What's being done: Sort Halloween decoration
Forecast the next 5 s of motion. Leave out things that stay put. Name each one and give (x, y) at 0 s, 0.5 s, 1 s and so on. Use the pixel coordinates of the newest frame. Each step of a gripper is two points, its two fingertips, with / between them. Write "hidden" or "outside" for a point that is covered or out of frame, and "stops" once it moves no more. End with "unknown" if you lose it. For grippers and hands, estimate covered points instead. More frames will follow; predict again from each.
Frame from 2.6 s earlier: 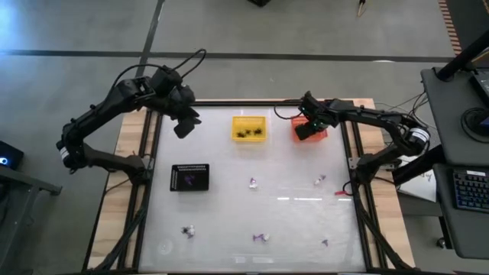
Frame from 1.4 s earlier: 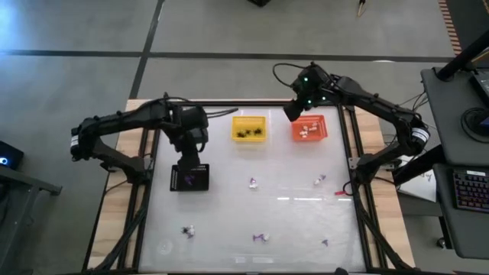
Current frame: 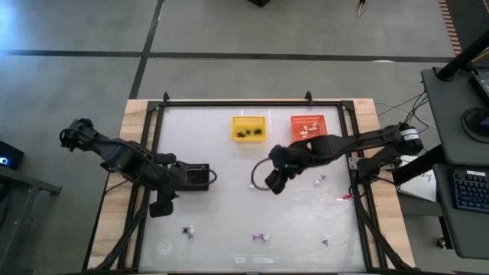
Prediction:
robot's left gripper: (179, 189)/(178, 196) (179, 205)/(179, 212) (181, 223)/(182, 229) (187, 228)/(189, 234) (187, 235)/(189, 240) (189, 236)/(191, 241) (190, 240)/(190, 240) (187, 235)/(187, 235) (182, 193)/(182, 193) (178, 180)/(178, 180) (182, 179)/(182, 179)
robot's right gripper: (271, 179)/(273, 176) (269, 193)/(272, 189) (268, 194)/(271, 190) (269, 195)/(271, 191) (269, 195)/(271, 191) (269, 195)/(271, 191) (269, 195)/(271, 191) (269, 195)/(271, 191) (268, 194)/(270, 189) stops

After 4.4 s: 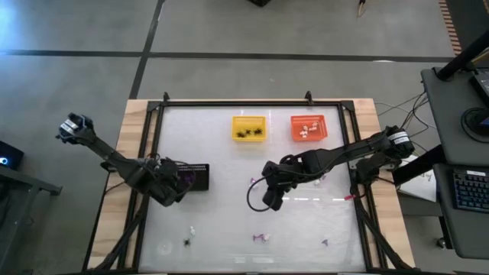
robot's left gripper: (176, 180)/(176, 180) (182, 179)/(182, 179) (183, 180)/(183, 180) (185, 180)/(187, 184) (189, 181)/(191, 185) stops
robot's right gripper: (267, 193)/(270, 188) (266, 192)/(269, 188) (266, 189)/(269, 186) (268, 181)/(271, 177) (296, 173)/(301, 172) (313, 177)/(318, 177) (314, 180)/(319, 181) (317, 182)/(322, 182) (321, 183)/(321, 183) (318, 183)/(318, 183) (312, 180)/(313, 180)

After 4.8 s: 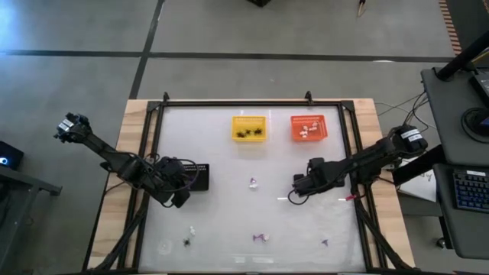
robot's right gripper: (315, 182)/(315, 182) (312, 181)/(312, 181) (314, 188)/(316, 187) (311, 183)/(313, 179) (312, 186)/(313, 182) (312, 182)/(313, 181) (308, 183)/(308, 183) (307, 180)/(307, 180) (307, 174)/(307, 174) (305, 178)/(308, 176) (307, 178)/(310, 175)

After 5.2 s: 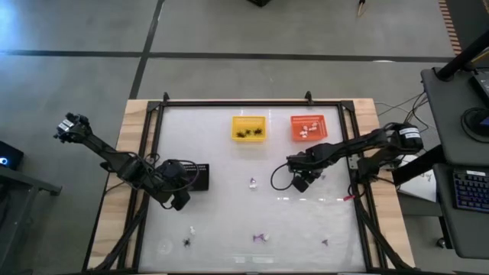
robot's left gripper: (191, 184)/(193, 188) (189, 174)/(192, 178) (184, 162)/(187, 166) (183, 150)/(187, 153) (183, 149)/(187, 152) (184, 149)/(187, 152) (186, 150)/(190, 154) (180, 148)/(184, 152) stops
robot's right gripper: (309, 178)/(310, 177) (307, 174)/(307, 174) (307, 142)/(307, 142) (311, 127)/(311, 126) (311, 126)/(311, 126) (311, 127)/(311, 127) (310, 129)/(310, 129) (301, 132)/(302, 131) (299, 121)/(299, 121) (297, 111)/(297, 111) (299, 111)/(299, 111)

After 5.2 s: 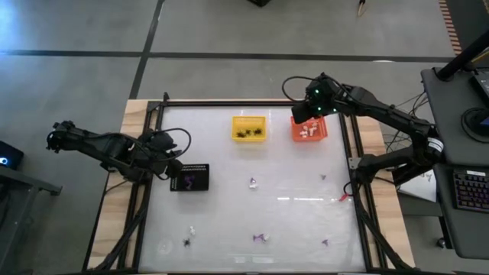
robot's right gripper: (299, 112)/(300, 112) (295, 113)/(305, 109) (294, 112)/(304, 108) (304, 139)/(314, 134) (315, 164)/(324, 158) (319, 175)/(327, 169) (320, 181)/(328, 176) (323, 180)/(323, 180) (320, 177)/(320, 177) (318, 172)/(321, 169) (319, 172)/(322, 169)

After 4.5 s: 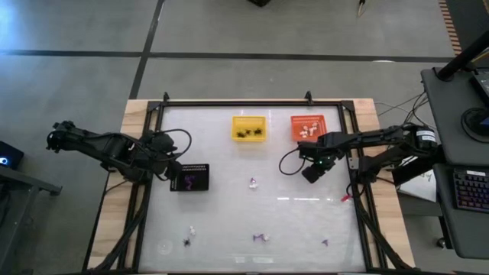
robot's left gripper: (178, 149)/(181, 153) (179, 149)/(182, 153) (179, 149)/(182, 153) (179, 149)/(182, 153) (179, 149)/(182, 153) (173, 148)/(176, 152) (168, 141)/(171, 146) (167, 140)/(170, 144) (166, 139)/(170, 143) (166, 140)/(169, 145) (167, 148)/(170, 152)
robot's right gripper: (318, 172)/(320, 170) (319, 171)/(322, 168) (323, 175)/(325, 173) (326, 176)/(328, 174) (328, 178)/(328, 178) (312, 172)/(312, 172) (269, 167)/(269, 167) (232, 171)/(232, 171) (205, 170)/(205, 170) (201, 174)/(201, 174) (203, 180)/(205, 177)

